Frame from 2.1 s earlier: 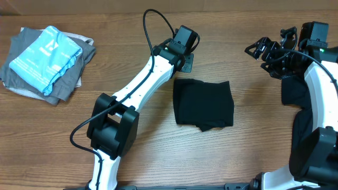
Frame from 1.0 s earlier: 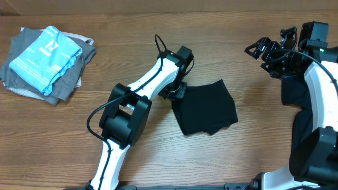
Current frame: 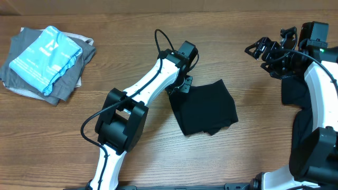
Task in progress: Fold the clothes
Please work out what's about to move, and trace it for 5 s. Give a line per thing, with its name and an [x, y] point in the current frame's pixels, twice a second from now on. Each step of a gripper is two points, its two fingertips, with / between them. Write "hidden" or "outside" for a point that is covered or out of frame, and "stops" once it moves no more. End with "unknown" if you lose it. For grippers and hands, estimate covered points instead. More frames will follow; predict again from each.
folded black garment: [205, 108] [206, 111] [207, 113] [207, 115] [207, 115] [207, 115] [205, 114] [203, 113] [188, 105] [154, 87] [119, 71]
robot's left gripper: [175, 90]/[181, 91] [174, 100]/[179, 101] [173, 121]/[180, 122] [168, 93]/[193, 98] [177, 98]/[200, 107] [177, 104]/[199, 112] [185, 108]/[192, 111] [189, 111]/[190, 111] [170, 94]/[170, 94] [138, 81]/[138, 81] [108, 57]/[108, 57]

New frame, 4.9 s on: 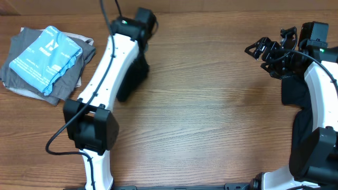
folded black garment: [127, 73] [87, 62] [64, 61] [52, 59] [50, 60] [46, 63] stops
robot's left gripper: [115, 61]/[115, 61] [78, 50]/[78, 50] [49, 53]/[49, 53] [23, 53]/[24, 52] [23, 57]/[25, 56] [10, 66]/[20, 60] [45, 56]/[45, 56] [68, 81]/[69, 81] [60, 65]/[62, 62] [66, 59]/[86, 45] [83, 57]/[107, 49]

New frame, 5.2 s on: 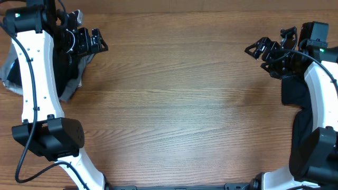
robot's right gripper: [245, 53]/[261, 66] [245, 53]/[261, 66] [245, 53]/[261, 66] [229, 51]/[249, 57] [235, 97]/[259, 79] [262, 174]/[292, 149] [254, 145]/[283, 134] [246, 113]/[277, 102] [240, 108]/[269, 99] [235, 109]/[263, 103] [231, 113]/[259, 105]

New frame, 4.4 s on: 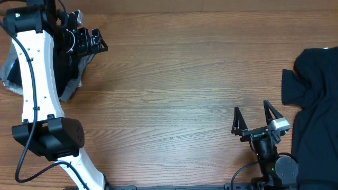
robot's left gripper: [83, 57]/[107, 49] [83, 57]/[107, 49] [83, 57]/[107, 49] [83, 57]/[107, 49] [83, 57]/[107, 49] [82, 58]/[107, 49] [62, 51]/[94, 46] [24, 121]/[80, 126] [43, 178]/[96, 189] [74, 154]/[113, 161] [84, 112]/[119, 122]
robot's right gripper: [236, 108]/[264, 102] [231, 113]/[259, 105] [237, 110]/[265, 106] stops

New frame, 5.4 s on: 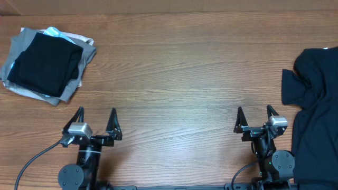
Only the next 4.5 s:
robot's left gripper: [83, 108]/[112, 108] [81, 116]/[106, 108] [82, 115]/[110, 110] [86, 113]/[115, 111] stops

